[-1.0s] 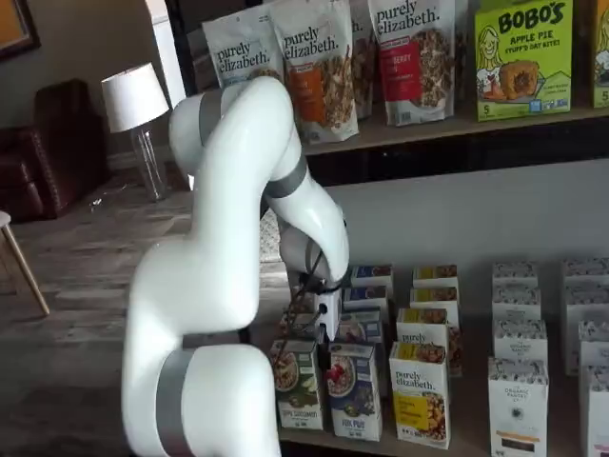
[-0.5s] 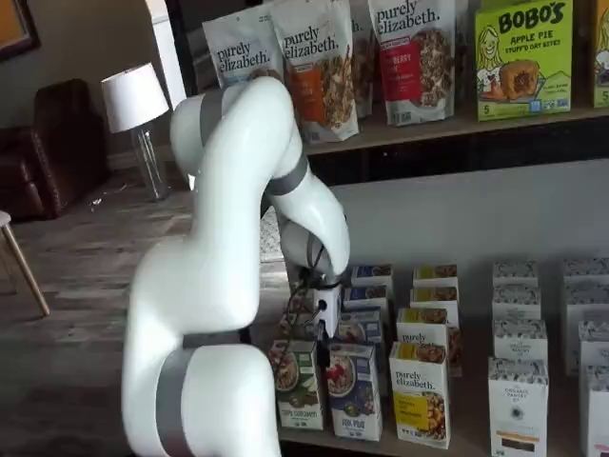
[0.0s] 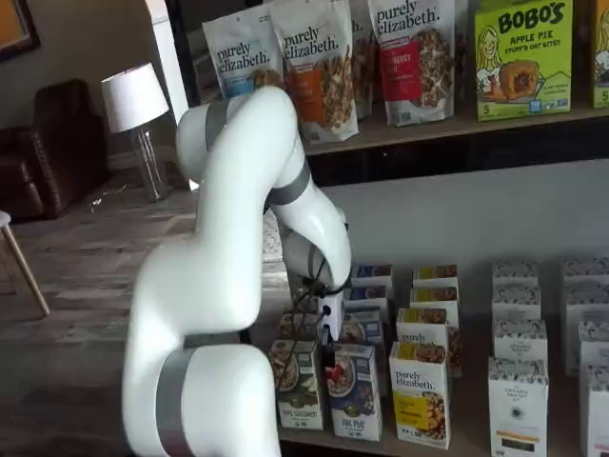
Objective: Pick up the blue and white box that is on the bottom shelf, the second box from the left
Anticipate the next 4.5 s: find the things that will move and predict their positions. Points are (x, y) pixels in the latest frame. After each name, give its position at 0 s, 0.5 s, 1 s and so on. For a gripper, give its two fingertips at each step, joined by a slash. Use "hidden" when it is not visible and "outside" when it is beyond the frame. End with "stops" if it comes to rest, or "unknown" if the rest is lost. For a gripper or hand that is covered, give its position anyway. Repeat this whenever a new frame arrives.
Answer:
blue and white Flax Plus box: (354, 391) (354, 391) (354, 391) (354, 392) (354, 393) (353, 395) (352, 396) (346, 401) (337, 406) (328, 412)
gripper: (329, 363)/(336, 333) (339, 362)/(345, 333) (343, 368)/(349, 340) (345, 375)/(351, 349) (345, 375)/(350, 353) (345, 374)/(349, 356) (345, 373)/(348, 358) (340, 375)/(343, 360) (328, 387)/(333, 370) (318, 388)/(323, 371)

